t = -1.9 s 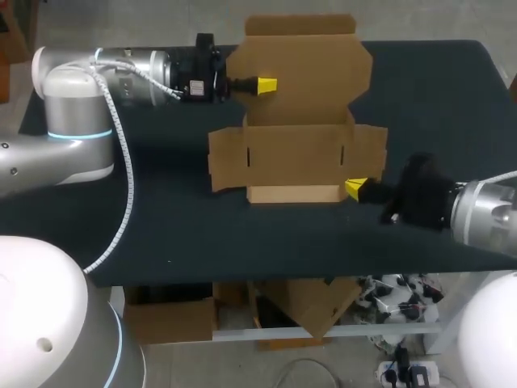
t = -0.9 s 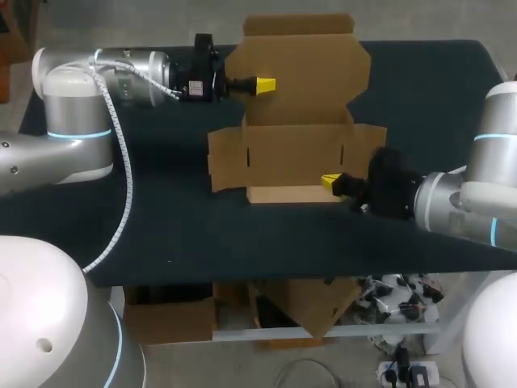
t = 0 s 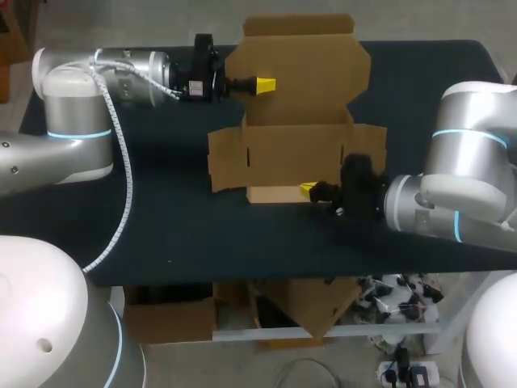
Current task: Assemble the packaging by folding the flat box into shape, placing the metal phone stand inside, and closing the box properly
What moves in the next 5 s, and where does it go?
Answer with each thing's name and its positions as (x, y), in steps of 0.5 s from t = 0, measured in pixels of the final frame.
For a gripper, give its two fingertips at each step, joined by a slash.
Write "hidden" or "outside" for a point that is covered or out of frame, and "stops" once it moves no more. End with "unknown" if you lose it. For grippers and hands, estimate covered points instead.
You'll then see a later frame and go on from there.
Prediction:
brown cardboard box: (297, 112) (297, 112) (297, 112) (297, 112) (297, 112) (297, 112) (297, 112) (298, 113) (299, 117) (299, 122) (299, 125)
left gripper: (275, 84)/(274, 86) (275, 84)/(274, 86) (275, 84)/(274, 86) (275, 84)/(274, 86) (275, 84)/(274, 86) (275, 84)/(274, 86) (275, 84)/(274, 86) (276, 87)/(275, 89) (277, 94)/(275, 96) (276, 102)/(275, 105) (276, 109)/(275, 112)
right gripper: (303, 183)/(301, 188) (299, 187)/(298, 192) (296, 191)/(294, 196) (294, 190)/(292, 195) (291, 190)/(288, 195) stops

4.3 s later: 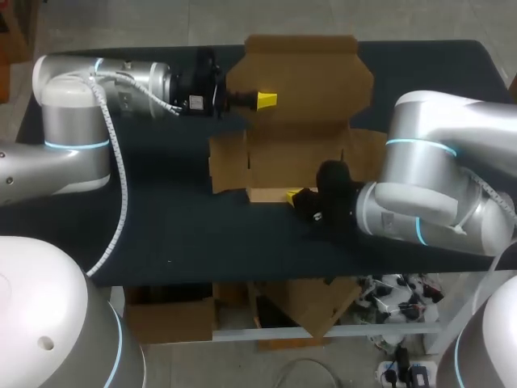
brown cardboard box: (299, 120) (299, 123) (300, 127) (300, 130) (300, 134) stops
left gripper: (276, 99)/(275, 102) (276, 106)/(275, 109) (276, 114)/(275, 116) (277, 121)/(276, 124) (277, 129)/(276, 132) (278, 133)/(276, 135) stops

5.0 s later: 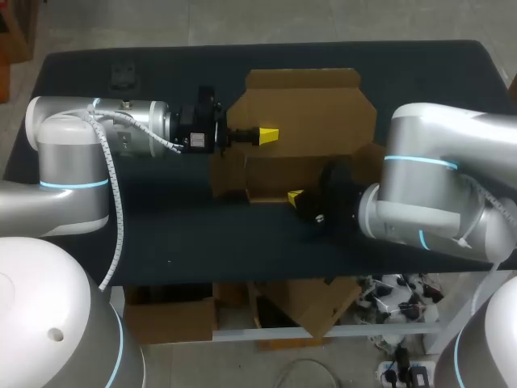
right gripper: (290, 192)/(288, 197) (289, 192)/(288, 197) (289, 192)/(287, 197) (288, 192)/(287, 197) (288, 192)/(286, 197) (288, 192)/(286, 197) (288, 193)/(286, 198) (291, 197)/(289, 202) (308, 212)/(307, 218) (341, 222)/(338, 227) (371, 223)/(370, 229)

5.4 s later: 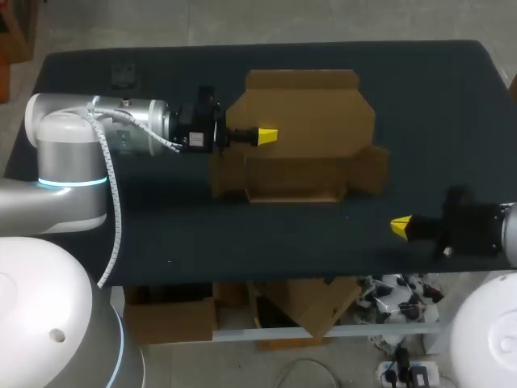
right gripper: (392, 221)/(392, 226) (406, 206)/(401, 218) (412, 193)/(404, 210) (403, 180)/(396, 196) (389, 167)/(381, 182) (381, 161)/(373, 173) (376, 167)/(370, 173) (372, 174)/(367, 179) (368, 174)/(358, 184) (360, 178)/(347, 190) (352, 183)/(338, 196)

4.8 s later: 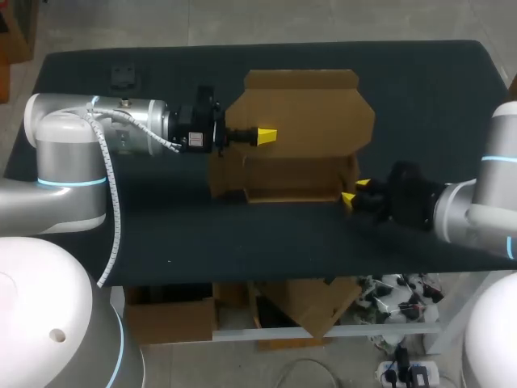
right gripper: (356, 183)/(343, 195) (345, 183)/(331, 199) (356, 196)/(340, 211) (367, 208)/(350, 224) (376, 206)/(360, 223) (386, 205)/(370, 221) (389, 200)/(375, 219) (394, 205)/(381, 226) (402, 207)/(390, 228) stops

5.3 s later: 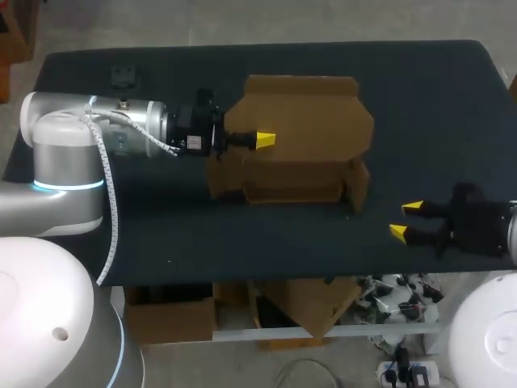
right gripper: (402, 207)/(390, 228) (398, 200)/(385, 221) (387, 194)/(372, 214) (377, 186)/(359, 205) (366, 180)/(348, 198) (354, 181)/(337, 197) (342, 181)/(327, 197) (346, 189)/(330, 205) (357, 197)/(342, 214) (368, 194)/(355, 213) (380, 187)/(371, 208)

